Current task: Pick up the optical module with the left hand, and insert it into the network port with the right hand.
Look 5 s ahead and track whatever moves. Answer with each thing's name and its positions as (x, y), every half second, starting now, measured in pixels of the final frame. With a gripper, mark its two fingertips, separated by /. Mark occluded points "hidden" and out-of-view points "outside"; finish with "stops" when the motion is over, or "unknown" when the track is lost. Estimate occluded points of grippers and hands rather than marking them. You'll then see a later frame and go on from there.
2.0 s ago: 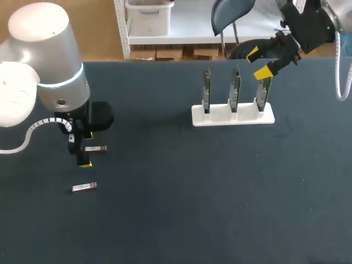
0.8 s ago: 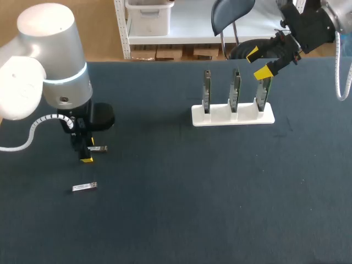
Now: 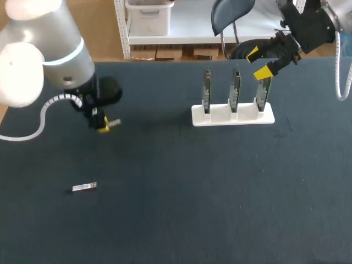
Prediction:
silver optical module: (111, 124) (137, 68) (173, 23) (203, 24) (223, 29) (235, 38) (239, 42) (240, 47) (240, 50) stops
robot's left gripper: (104, 128)/(104, 132) (130, 65)/(131, 68) (169, 28)/(170, 31) (203, 28)/(204, 31) (223, 35)/(224, 38) (234, 44)/(235, 46) (239, 49)/(240, 52) (239, 54)/(240, 57) (239, 57)/(240, 59) stops

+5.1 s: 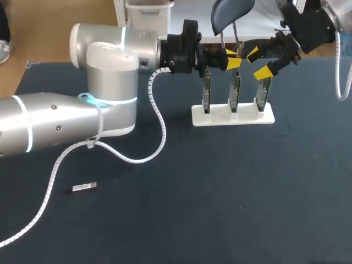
robot's right gripper: (255, 76)/(249, 60) (255, 76)/(249, 60) (255, 76)/(249, 60) (257, 70)/(250, 54) (254, 53)/(247, 35) (245, 54)/(239, 37) (244, 55)/(237, 38) (242, 56)/(236, 39) (242, 54)/(237, 37) (240, 49)/(239, 46) (240, 49)/(239, 46)

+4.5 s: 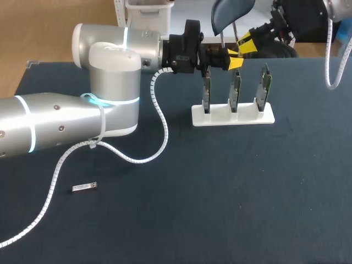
silver optical module: (240, 52) (240, 52) (240, 52) (240, 52) (239, 53) (239, 53) (240, 53) (240, 56) (240, 59) (239, 61) (238, 62)
robot's left gripper: (240, 59)/(241, 61) (240, 56)/(242, 64) (235, 52)/(241, 72) (226, 59)/(232, 80) (226, 61)/(231, 81) (226, 63)/(230, 83) (226, 65)/(231, 84) stops
robot's right gripper: (240, 49)/(239, 46) (240, 49)/(239, 46) (241, 48)/(240, 45) (240, 49)/(239, 46) (239, 49)/(238, 47) (239, 49)/(238, 47) (240, 50)/(239, 47) (241, 50)/(240, 47) (241, 55)/(240, 52) (239, 58)/(238, 56) (238, 60)/(237, 57)

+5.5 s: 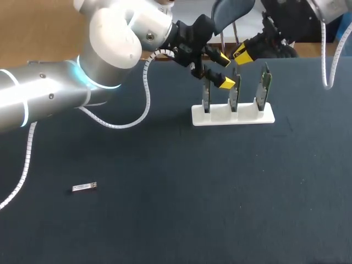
silver optical module: (238, 63) (238, 65) (238, 66) (238, 67) (238, 67) (238, 70) (237, 74) (237, 77) stops
robot's right gripper: (237, 60)/(236, 58) (237, 64)/(235, 57) (244, 63)/(238, 46) (242, 55)/(239, 46) (237, 52)/(237, 52) (237, 56)/(237, 56) (235, 64)/(235, 64) (235, 68)/(235, 68) (234, 66)/(234, 66) (251, 48)/(251, 48) (281, 56)/(281, 56)

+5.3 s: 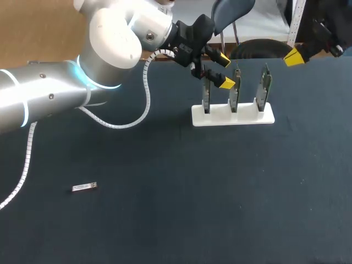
robot's left gripper: (228, 65)/(232, 84) (228, 65)/(232, 84) (228, 65)/(232, 84) (228, 65)/(232, 84) (228, 65)/(232, 84) (227, 44)/(229, 67) (183, 24)/(185, 51) (117, 70)/(123, 98) (84, 129)/(90, 162) (76, 156)/(82, 188) (71, 175)/(76, 205)
robot's right gripper: (285, 62)/(285, 62) (284, 68)/(284, 68) (280, 68)/(280, 68) (278, 67)/(278, 66) (281, 72)/(274, 61) (283, 75)/(272, 59) stops

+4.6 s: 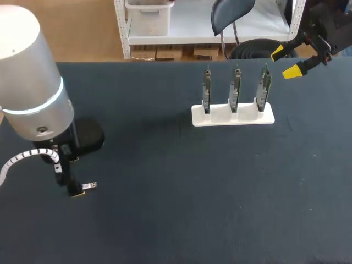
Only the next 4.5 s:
silver optical module: (85, 187) (85, 187) (85, 187) (85, 187) (85, 187) (85, 188) (87, 182) (92, 155) (98, 94) (137, 45)
robot's left gripper: (74, 160)/(80, 192) (72, 176)/(76, 206) (75, 177)/(77, 207) (72, 177)/(72, 206) (75, 180)/(74, 210) (74, 186)/(73, 206) (76, 191)/(76, 195) (81, 164)/(83, 167) (91, 104)/(94, 107) (133, 48)/(135, 51)

